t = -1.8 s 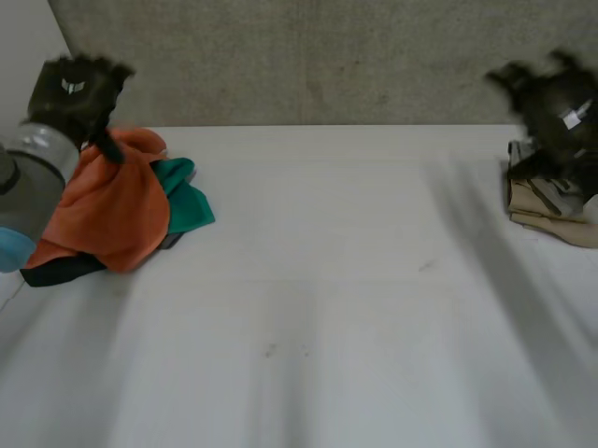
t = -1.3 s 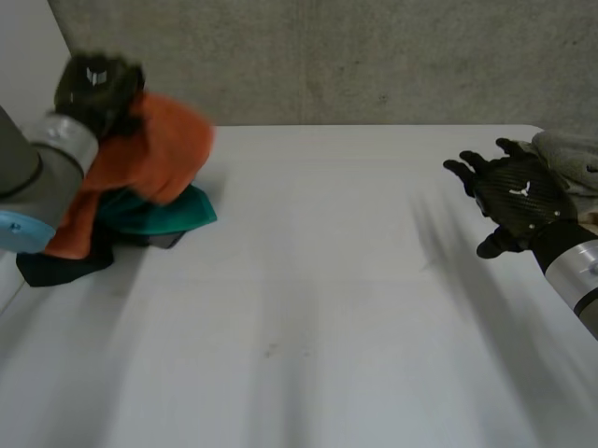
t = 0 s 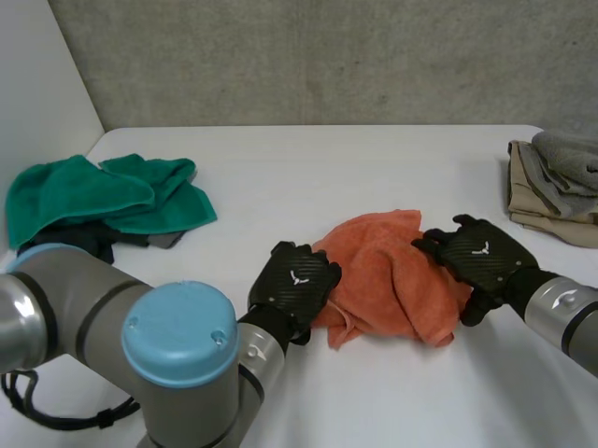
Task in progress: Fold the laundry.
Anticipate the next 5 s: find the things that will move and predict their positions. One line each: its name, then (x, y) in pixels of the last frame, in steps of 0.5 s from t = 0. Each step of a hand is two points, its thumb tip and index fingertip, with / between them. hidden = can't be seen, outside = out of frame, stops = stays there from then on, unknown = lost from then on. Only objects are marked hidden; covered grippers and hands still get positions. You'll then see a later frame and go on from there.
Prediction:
orange towel: (379, 278) (387, 243) (346, 250) (295, 248) (287, 240) (301, 240) (316, 235) (369, 226) (363, 267) (354, 103) (334, 215)
left robot hand: (305, 340)/(337, 276) (295, 245)/(321, 186) (247, 199)/(260, 156) (203, 188)/(210, 136) (228, 273)/(240, 201) (261, 319)/(276, 257) (279, 298)/(290, 259) (256, 228)/(268, 183) (190, 254)/(216, 205) outside (198, 269)/(221, 226)
right robot hand: (467, 320)/(414, 243) (499, 228)/(465, 178) (473, 199)/(448, 164) (416, 244)/(385, 183) (438, 269)/(401, 204) (474, 255)/(442, 208) (488, 232)/(463, 198) (535, 183)/(512, 153) (539, 211)/(495, 177) outside (490, 249)/(459, 208)

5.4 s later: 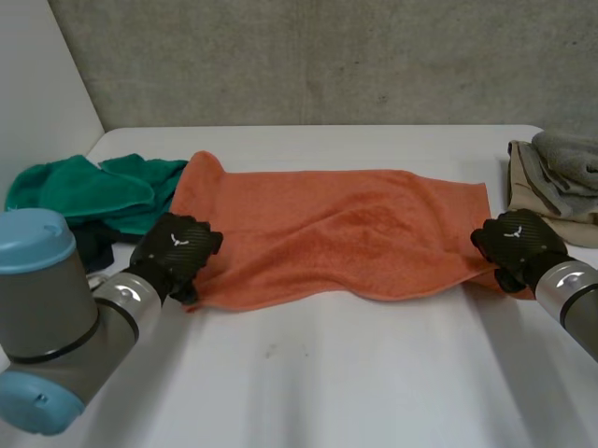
orange towel: (342, 235) (346, 231) (360, 213) (361, 259) (365, 255) (366, 255) (352, 223) (342, 59) (354, 152) (370, 274) (365, 270)
left robot hand: (192, 299)/(217, 248) (192, 296)/(211, 245) (162, 226)/(180, 177) (173, 266)/(195, 221) (161, 268)/(177, 225) (151, 270)/(167, 227) (149, 269)/(179, 220) outside (164, 196)/(181, 149) (167, 339)/(195, 294) (209, 260)/(224, 226)
right robot hand: (504, 283)/(477, 243) (522, 263)/(501, 225) (560, 212)/(534, 175) (545, 237)/(511, 205) (547, 236)/(513, 201) (557, 231)/(523, 196) (589, 215)/(557, 189) outside (564, 177)/(550, 135) (592, 311)/(582, 275) (556, 259)/(539, 229)

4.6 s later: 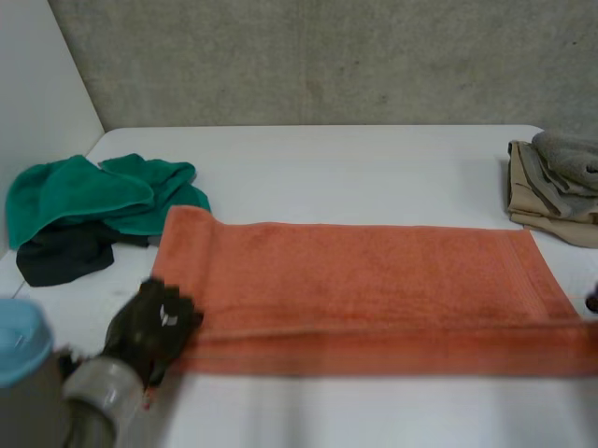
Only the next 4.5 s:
orange towel: (374, 299) (363, 262) (363, 264) (363, 264) (381, 271) (405, 279) (386, 269) (355, 274) (345, 280) (323, 283)
left robot hand: (168, 368)/(198, 323) (219, 233)/(230, 202) (224, 215)/(243, 183) (192, 214)/(207, 176) (174, 220)/(191, 166) (157, 232)/(180, 154) (146, 235)/(168, 140) (211, 236)/(240, 146) (245, 244)/(278, 156) (210, 235)/(230, 142)
right robot hand: (596, 338)/(589, 303) (546, 239)/(526, 211) (560, 265)/(525, 203) (550, 298)/(512, 228) outside outside (376, 237)/(329, 189) (382, 276)/(338, 208) (426, 275)/(390, 218) (353, 288)/(309, 222)

